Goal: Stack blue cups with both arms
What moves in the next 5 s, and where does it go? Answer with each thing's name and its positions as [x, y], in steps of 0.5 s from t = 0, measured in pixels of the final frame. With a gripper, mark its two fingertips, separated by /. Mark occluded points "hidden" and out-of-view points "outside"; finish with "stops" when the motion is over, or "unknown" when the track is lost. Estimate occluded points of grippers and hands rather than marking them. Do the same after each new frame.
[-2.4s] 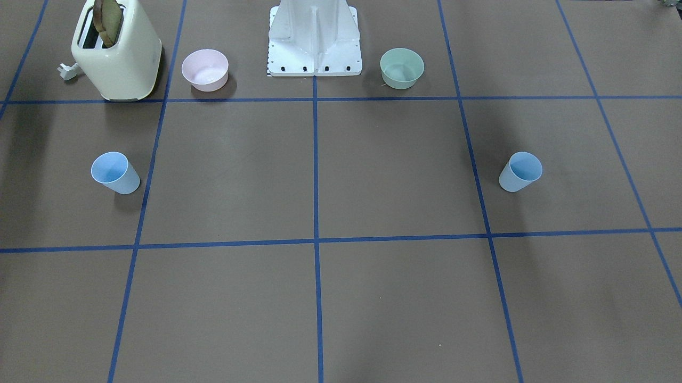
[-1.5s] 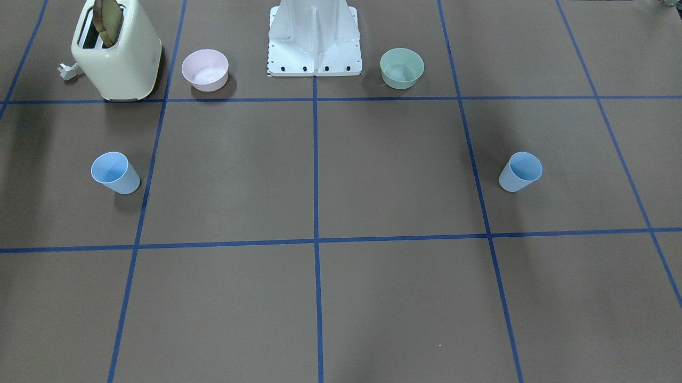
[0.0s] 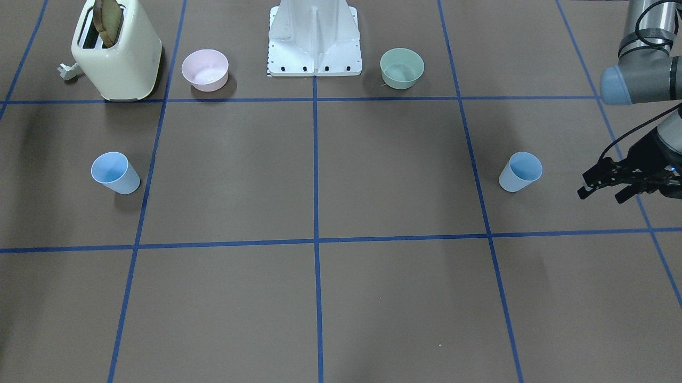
light blue cup: [520, 171] [520, 171] [520, 171] [520, 171] [520, 171] [506, 169] [471, 164] [436, 160] [404, 158] [376, 157] [363, 159]
robot's left gripper: [615, 201]/[580, 197] [569, 179]/[536, 175] [558, 173]/[525, 170] [550, 174]/[519, 171] [540, 174]/[519, 172] [525, 174]/[524, 174] [487, 168]/[486, 168] [427, 157]/[426, 157] [402, 155]/[401, 155] [384, 158]/[383, 158] [377, 157]/[376, 158]
robot's right gripper: outside outside outside outside outside outside outside [17, 178]/outside [68, 179]/[27, 182] [98, 178]/[58, 181] [105, 172]/[66, 175]

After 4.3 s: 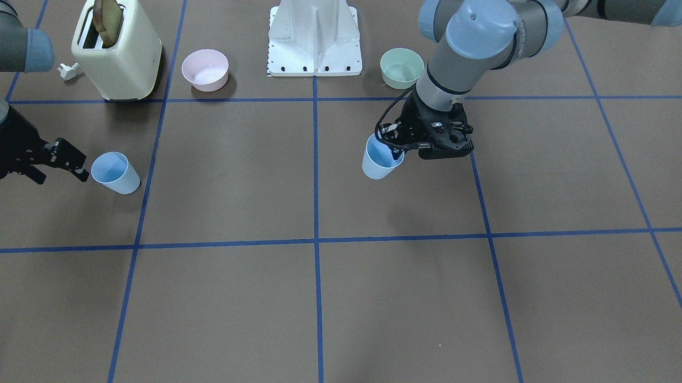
light blue cup: [382, 156] [365, 158] [363, 159] [363, 160] [357, 164] [350, 167] [342, 171] [333, 173] [325, 171] [317, 170] [315, 170]
light blue cup: [115, 172] [115, 172] [115, 172] [115, 172] [117, 176] [118, 179] [121, 183] [125, 190] [125, 195] [125, 200] [123, 202]
robot's left gripper: [391, 157]/[390, 157] [378, 157]/[377, 157] [377, 158]/[376, 158] [378, 158]/[376, 159] [378, 159]/[377, 159] [374, 162]/[373, 162] [355, 169]/[354, 169] [341, 172]/[340, 172] [334, 168]/[333, 169] [331, 168]/[330, 168] [334, 170]/[324, 171]
robot's right gripper: [92, 179]/[52, 181] [103, 175]/[64, 177] [110, 169]/[72, 173] [111, 170]/[77, 173] [103, 175]/[97, 176] [105, 175]/[103, 175] [104, 186]/[103, 186] [107, 197]/[106, 197] [108, 201]/[106, 201] stops

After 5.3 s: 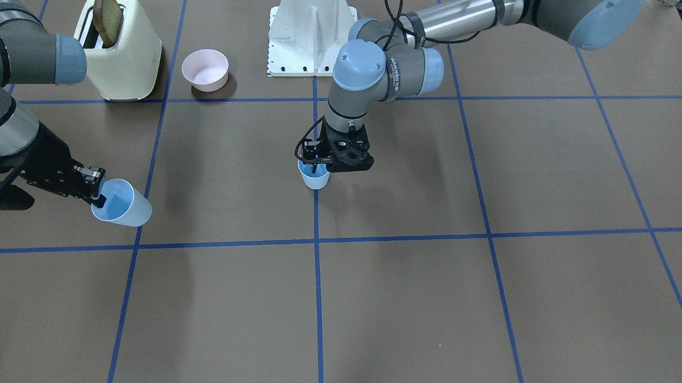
light blue cup: [121, 202] [147, 201] [195, 189] [245, 176] [288, 165] [298, 158] [306, 154] [308, 155] [311, 156] [313, 159] [314, 162]
robot's left gripper: [339, 169]/[317, 170] [383, 166]/[345, 164] [502, 191]/[461, 184] [634, 210]/[589, 201] outside/[654, 207] outside/[664, 207] stops
robot's right gripper: [103, 204]/[102, 204] [125, 203]/[124, 203] [190, 192]/[188, 191] [243, 176]/[242, 176] [273, 163]/[272, 163] [283, 156]/[282, 156] [292, 150]/[291, 150] [294, 149]/[293, 149] [294, 149]/[293, 149] [300, 151]/[287, 150] [268, 162]/[226, 160]

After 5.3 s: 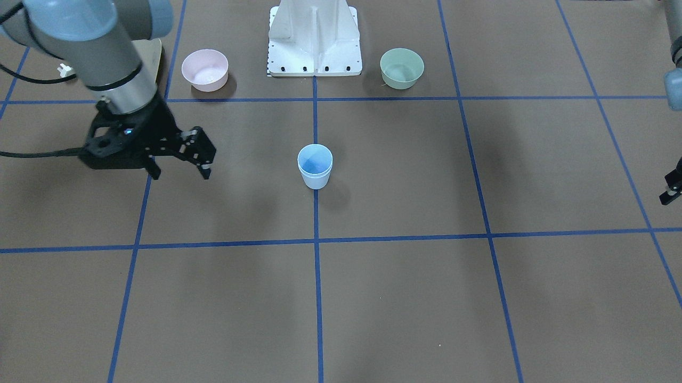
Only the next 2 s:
robot's right gripper: [202, 178]/[156, 179] [48, 193]/outside outside outside outside

